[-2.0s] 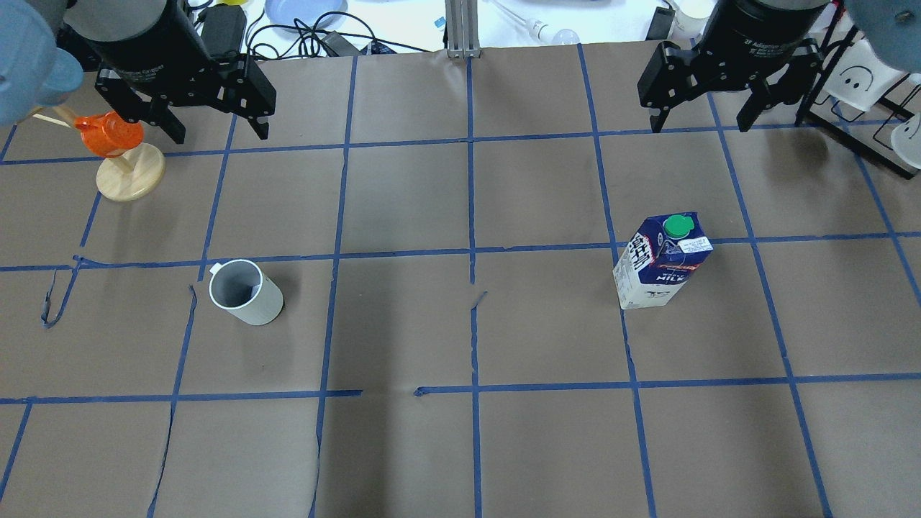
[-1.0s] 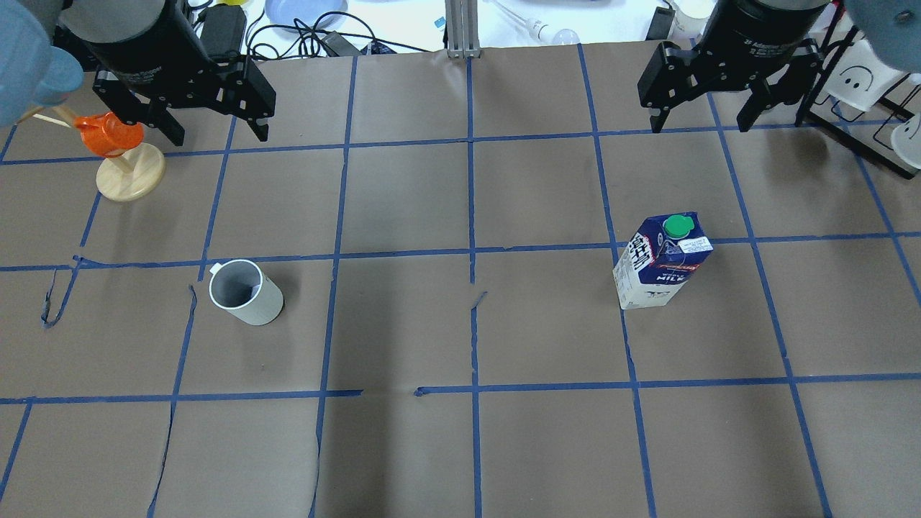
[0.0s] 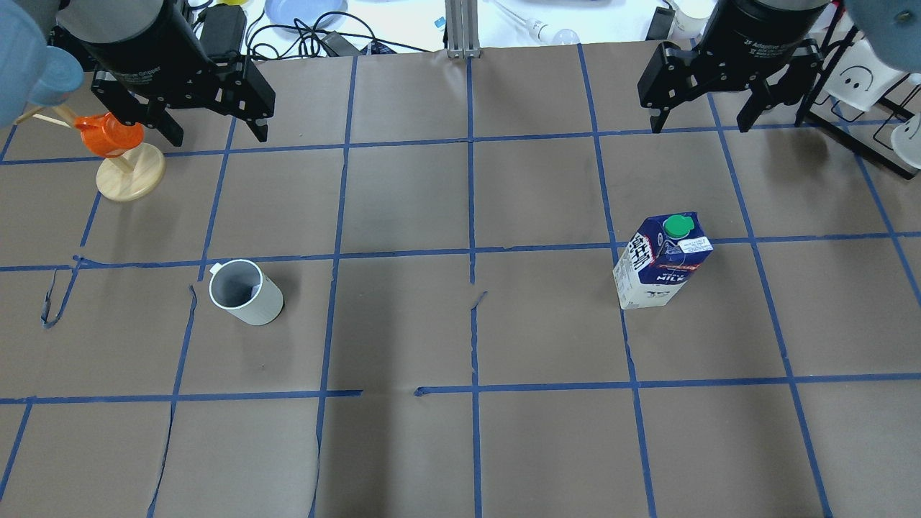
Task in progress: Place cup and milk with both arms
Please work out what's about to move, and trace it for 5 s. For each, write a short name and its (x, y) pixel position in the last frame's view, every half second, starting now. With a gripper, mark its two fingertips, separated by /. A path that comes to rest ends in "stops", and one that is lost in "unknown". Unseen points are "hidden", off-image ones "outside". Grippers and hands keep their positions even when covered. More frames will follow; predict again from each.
white mug: (246, 292) (246, 292) (246, 292) (246, 292) (246, 292) (246, 292) (243, 292) (277, 266) (339, 218) (401, 171) (427, 166)
robot's left gripper: (184, 140)/(261, 135) (184, 141)/(261, 136) (183, 141)/(261, 136) (152, 180)/(226, 170) (146, 258)/(207, 247) (178, 290)/(230, 281) (201, 296)/(230, 291) (218, 272)/(220, 272) (274, 209)/(277, 209) (371, 161)/(374, 161) (429, 174)/(431, 174)

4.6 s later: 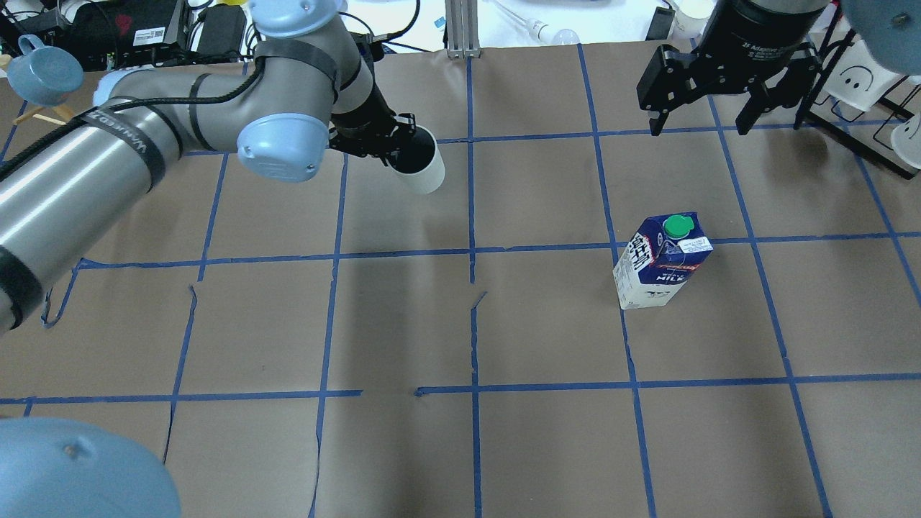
white mug: (416, 160) (430, 168) (445, 176) (459, 184) stops
blue and white milk carton: (661, 262) (661, 262) (661, 262) (661, 262) (661, 262) (661, 262) (661, 263) (663, 232) (632, 172) (577, 149) (540, 163)
robot's left gripper: (391, 159)/(393, 159) (435, 179)/(437, 179) (432, 185)/(452, 181) (382, 156)/(430, 146) (268, 137)/(326, 133) (208, 128)/(278, 124) (189, 139)/(262, 133) stops
robot's right gripper: (657, 129)/(736, 128) (657, 129)/(736, 128) (657, 129)/(736, 129) (645, 148)/(719, 147) (641, 200)/(706, 196) (644, 241)/(705, 235) (654, 252)/(690, 249) (657, 222)/(685, 220) (628, 153)/(656, 153) (572, 133)/(599, 134) (518, 148)/(545, 149)

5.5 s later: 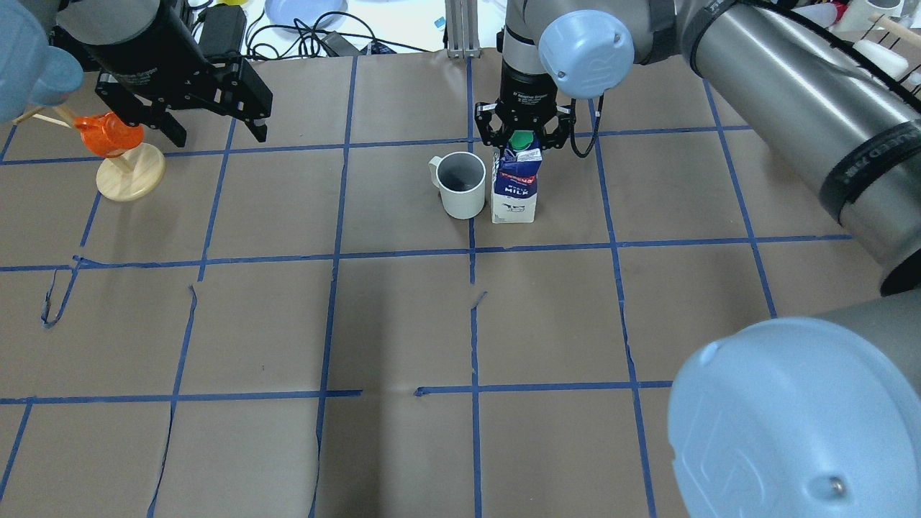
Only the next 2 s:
robot's right gripper: (506, 161)/(535, 162) (499, 144)/(556, 146) (537, 120)/(608, 119) (591, 144)/(670, 137) (652, 138)/(733, 132)

